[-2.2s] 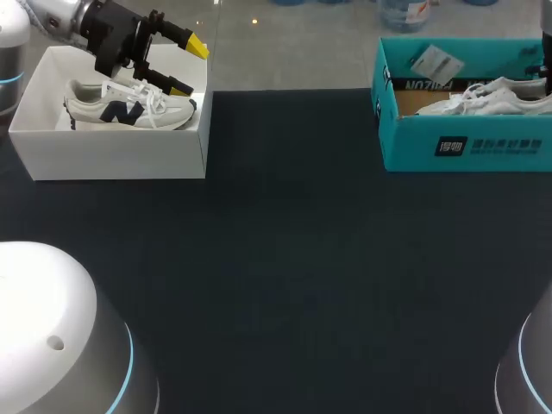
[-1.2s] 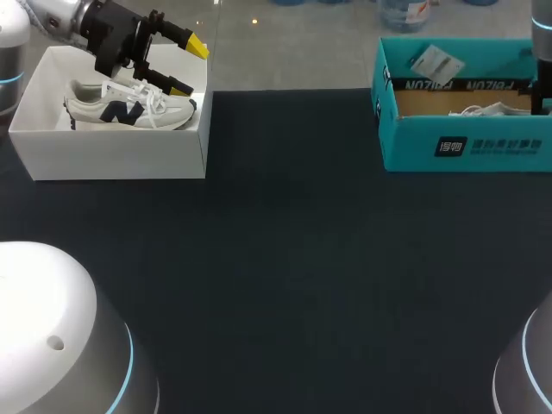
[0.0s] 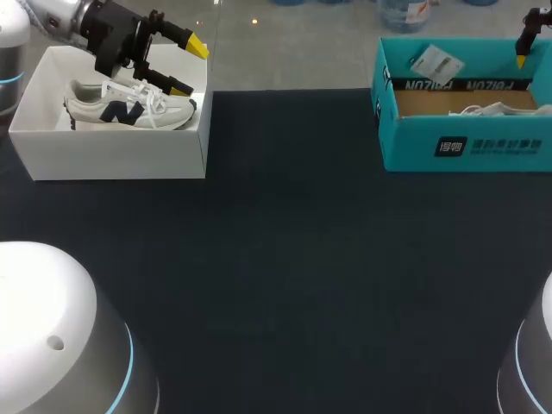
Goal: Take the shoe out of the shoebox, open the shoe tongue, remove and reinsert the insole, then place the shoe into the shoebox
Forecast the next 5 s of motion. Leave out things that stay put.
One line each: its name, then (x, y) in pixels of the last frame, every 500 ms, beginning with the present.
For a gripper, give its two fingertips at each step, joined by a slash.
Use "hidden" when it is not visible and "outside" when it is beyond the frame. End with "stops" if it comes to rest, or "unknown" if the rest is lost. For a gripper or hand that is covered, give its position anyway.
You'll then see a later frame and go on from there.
robot's left gripper: (206, 58)/(193, 91) (198, 51)/(183, 81) (158, 35)/(135, 51) (136, 41)/(103, 42) (140, 37)/(102, 34) (114, 47)/(74, 41) (95, 60)/(57, 54) (96, 70)/(58, 65) (89, 81)/(59, 77) (80, 88)/(63, 85) (81, 98)/(65, 97)

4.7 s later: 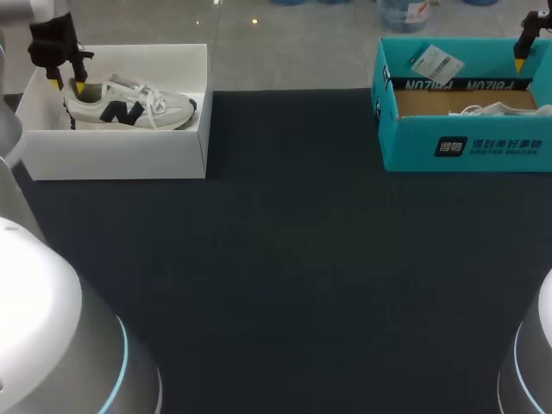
white sneaker with black logo: (129, 107) (129, 107) (129, 106) (129, 96) (128, 69) (126, 29) (124, 8) (125, 6) (134, 7) (147, 10) (167, 22)
robot's left gripper: (80, 91)/(63, 89) (81, 103)/(65, 102) (79, 110)/(66, 109) (76, 104)/(69, 104) (76, 74)/(68, 74) (71, 39)/(63, 39) (64, 16)/(56, 16) (63, 17)/(54, 17) (70, 21)/(61, 21) (80, 27)/(71, 27) (97, 41)/(87, 42)

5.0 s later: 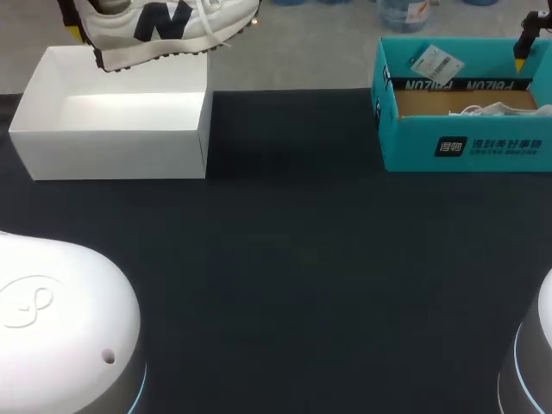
white sneaker with black logo: (167, 22) (207, 67) (238, 93) (270, 119) (271, 119) (273, 118) (296, 129) (323, 151) (329, 189) (326, 231) (328, 249)
robot's left gripper: (97, 41)/(87, 42) (132, 79)/(122, 79) (164, 105)/(155, 105) (192, 125)/(183, 124) (192, 125)/(183, 124) (194, 125)/(185, 124) (210, 132)/(200, 131) (241, 158)/(230, 157) (245, 195)/(235, 194) (247, 229)/(238, 228) (257, 253)/(248, 252)

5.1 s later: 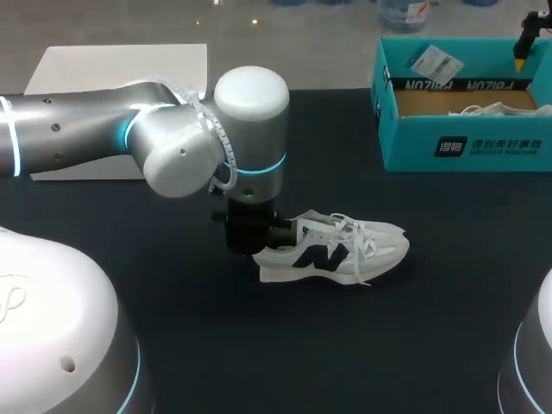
robot's left gripper: (255, 253)/(247, 252) (263, 254)/(239, 251) (280, 229)/(236, 230) (262, 177)/(219, 197) (238, 154)/(203, 188) (220, 163)/(194, 203) (206, 158)/(195, 199) (213, 185)/(207, 224) (234, 209)/(232, 244) (254, 224)/(253, 257) (267, 234)/(265, 266)

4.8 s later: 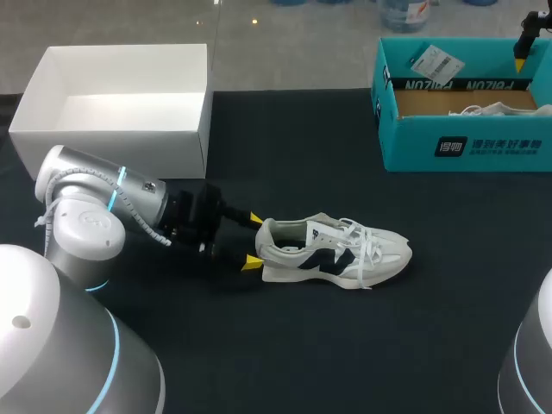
white sneaker with black logo: (332, 254) (332, 254) (332, 253) (326, 253) (317, 255) (310, 257) stops
robot's left gripper: (263, 230)/(262, 263) (272, 240)/(269, 272) (276, 242)/(275, 272) (271, 239)/(268, 268) (256, 246)/(253, 275) (254, 249)/(253, 278) stops
robot's right gripper: (520, 70)/outside (520, 70)/outside (520, 70)/outside (520, 70)/outside (520, 70)/outside (520, 70)/outside (520, 70)/outside (520, 70)/outside (476, 60)/(522, 65) (425, 85)/(471, 94) (375, 115)/(422, 125)

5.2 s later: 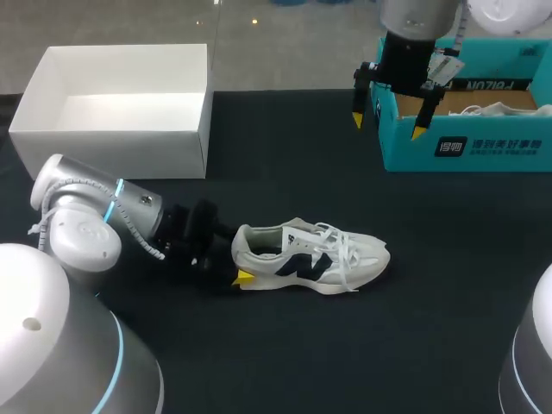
robot's right gripper: (362, 126)/(409, 137) (358, 134)/(405, 144) (358, 136)/(405, 145) (326, 164)/(374, 169) (287, 184)/(337, 188) (262, 217)/(311, 222) (262, 218)/(312, 223) (269, 233)/(316, 233) (280, 245)/(326, 244) (300, 244)/(319, 243) (317, 237)/(319, 237)

